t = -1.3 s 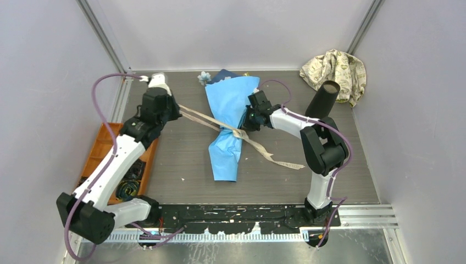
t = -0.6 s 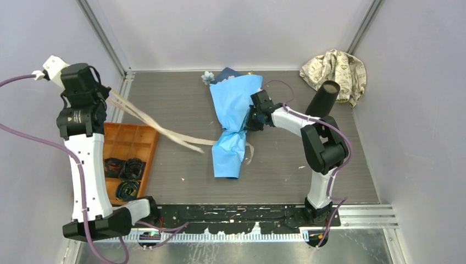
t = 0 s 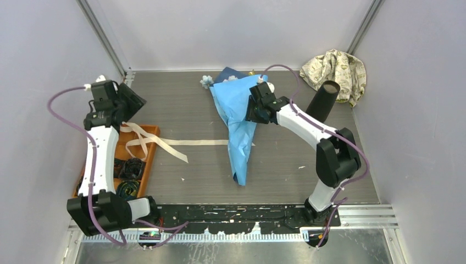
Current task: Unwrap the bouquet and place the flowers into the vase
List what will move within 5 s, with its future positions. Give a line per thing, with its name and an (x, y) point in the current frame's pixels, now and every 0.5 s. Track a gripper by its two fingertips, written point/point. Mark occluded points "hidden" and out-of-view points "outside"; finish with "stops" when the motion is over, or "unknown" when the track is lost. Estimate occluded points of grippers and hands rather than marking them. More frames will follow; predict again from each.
blue wrapping paper: (238, 120) (240, 121) (243, 121) (245, 123) (247, 129) (246, 130) stops
robot's left gripper: (136, 110)/(144, 101) (142, 111)/(149, 101) (138, 112)/(146, 102) (141, 112)/(148, 103) (179, 112)/(188, 107) (194, 110)/(205, 108) (176, 102)/(189, 99) (172, 105)/(186, 101) (205, 114)/(215, 112) (219, 101)/(228, 99) (214, 119)/(223, 118)
robot's right gripper: (247, 120)/(256, 121) (231, 117)/(242, 116) (228, 118)/(239, 116) (234, 120)/(243, 118) (262, 121)/(273, 121) (260, 126)/(270, 127) (215, 125)/(225, 124) (212, 133)/(221, 132) (257, 108)/(268, 110) (256, 111)/(265, 113) (247, 109)/(252, 111)

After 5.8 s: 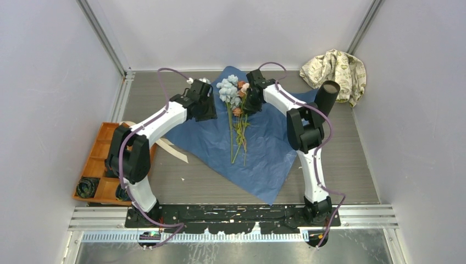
pink flower stem: (244, 111) (258, 112) (271, 127) (270, 127) (269, 126) (271, 114) (277, 97) (305, 75) (345, 45) (341, 31) (352, 37)
branched orange flower stem: (241, 122) (254, 125) (266, 143) (266, 143) (265, 142) (262, 140) (258, 139) (249, 139) stops
robot's left gripper: (208, 118)/(216, 117) (209, 120)/(218, 119) (241, 127)/(248, 125) (255, 129)/(258, 126) (262, 136)/(265, 135) (265, 139)/(266, 139) (264, 130)/(265, 131) (245, 143)/(245, 143) (245, 141)/(246, 141) stops
robot's right gripper: (247, 114)/(247, 114) (260, 109)/(261, 109) (270, 128)/(270, 128) (269, 126)/(269, 126) (268, 127)/(268, 127) (265, 122)/(265, 122) (272, 113)/(272, 113) (295, 95)/(296, 95) (338, 56)/(338, 56) (341, 35)/(341, 35) (348, 46)/(348, 46)

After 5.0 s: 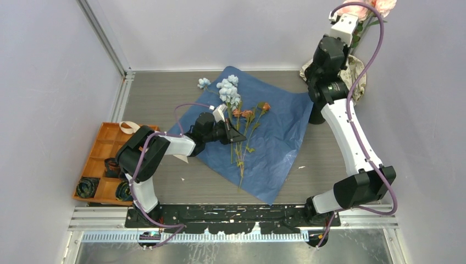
pink flower stem: (352, 38) (343, 49) (325, 59) (320, 61) stops
branched orange flower stem: (248, 139) (248, 139) (247, 139) (247, 139) (245, 140) (244, 141) (242, 145) (239, 150) (237, 154) (240, 149) (248, 137)
robot's left gripper: (245, 138)/(246, 138) (245, 137)/(245, 137) (244, 136)/(245, 136) (245, 138)/(245, 138) (243, 137)/(243, 137) (244, 139)/(244, 139) (242, 142)/(247, 141) (238, 146)/(239, 146) (235, 152)/(236, 152) (236, 151)/(237, 151) (231, 149)/(237, 150)
robot's right gripper: (347, 47)/(347, 47) (332, 65)/(335, 66) (320, 74)/(338, 79) (335, 69)/(357, 81) (277, 109)/(290, 116) (245, 137)/(258, 144) (241, 143)/(254, 149) (237, 139)/(250, 145) (233, 136)/(242, 141) (236, 139)/(236, 139) (246, 124)/(246, 124)

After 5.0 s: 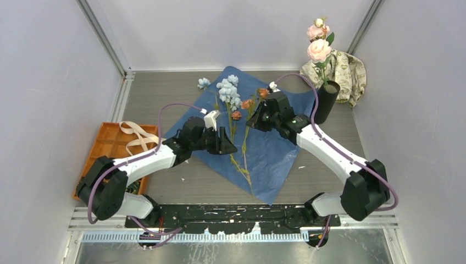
branched orange flower stem: (248, 136) (268, 121) (297, 87) (350, 45) (361, 37) (374, 42) (371, 48) (364, 56) (357, 64) (353, 70) (354, 69)
robot's left gripper: (231, 149)/(237, 150) (225, 137)/(231, 142) (221, 137)/(226, 140) (220, 136)/(226, 139) (220, 136)/(226, 138) (220, 136)/(226, 138) (219, 136)/(225, 138) (218, 137)/(224, 139) (219, 138)/(225, 140) stops
robot's right gripper: (247, 124)/(248, 124) (263, 119)/(263, 119) (302, 74)/(302, 74) (347, 34)/(347, 34) (377, 23)/(377, 23) (381, 22)/(381, 22) (376, 26)/(377, 26) (363, 45)/(363, 46) (354, 60)/(355, 60) (342, 70)/(353, 79) (348, 60)/(366, 75)

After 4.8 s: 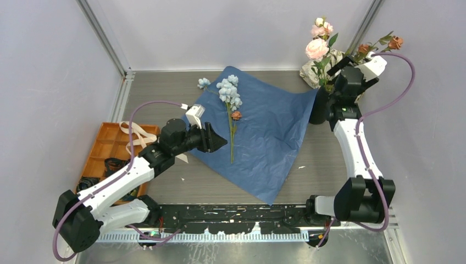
single orange rose: (234, 130) (234, 130) (234, 130) (234, 130) (234, 130) (234, 130) (234, 130) (241, 126) (292, 83) hidden hidden
robot's left gripper: (220, 139)/(227, 141) (221, 140)/(228, 141) (197, 117)/(206, 116) (169, 121)/(179, 117) (173, 127)/(183, 124) (175, 128)/(185, 125) (175, 129)/(185, 126) (176, 130)/(186, 127) (180, 130)/(189, 127) (190, 132)/(198, 129) (192, 132)/(201, 130)
robot's right gripper: (343, 65)/(359, 78) (360, 53)/(376, 66) (291, 49)/(301, 53) (239, 84)/(246, 86) (235, 112)/(239, 113) (234, 123)/(238, 123) (235, 123)/(237, 123) (239, 120)/(240, 120) (274, 68)/(275, 68) (351, 51)/(351, 51) (357, 50)/(357, 50)

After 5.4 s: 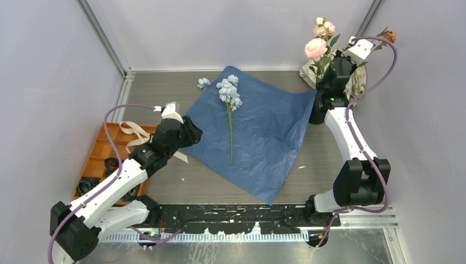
light blue flower stem: (226, 111) (226, 111) (226, 111) (226, 111) (226, 111) (226, 111) (226, 111) (226, 111) (228, 106) (232, 97) (235, 88)
robot's left gripper: (193, 133)/(201, 130) (193, 132)/(201, 130) (194, 133)/(202, 131) (197, 134)/(205, 132) (197, 135)/(205, 133) (178, 133)/(187, 130) (177, 135)/(185, 132) (178, 135)/(187, 132) (179, 135)/(188, 132) (180, 136)/(189, 133) (184, 137)/(192, 134)
robot's right gripper: (351, 55)/(352, 56) (343, 70)/(343, 71) (333, 78)/(345, 85) (340, 68)/(355, 79) (306, 36)/(324, 42) (235, 69)/(249, 70) (230, 99)/(242, 99) (223, 109)/(233, 109) (229, 110)/(231, 110) (233, 109)/(234, 109) (236, 87)/(237, 87)

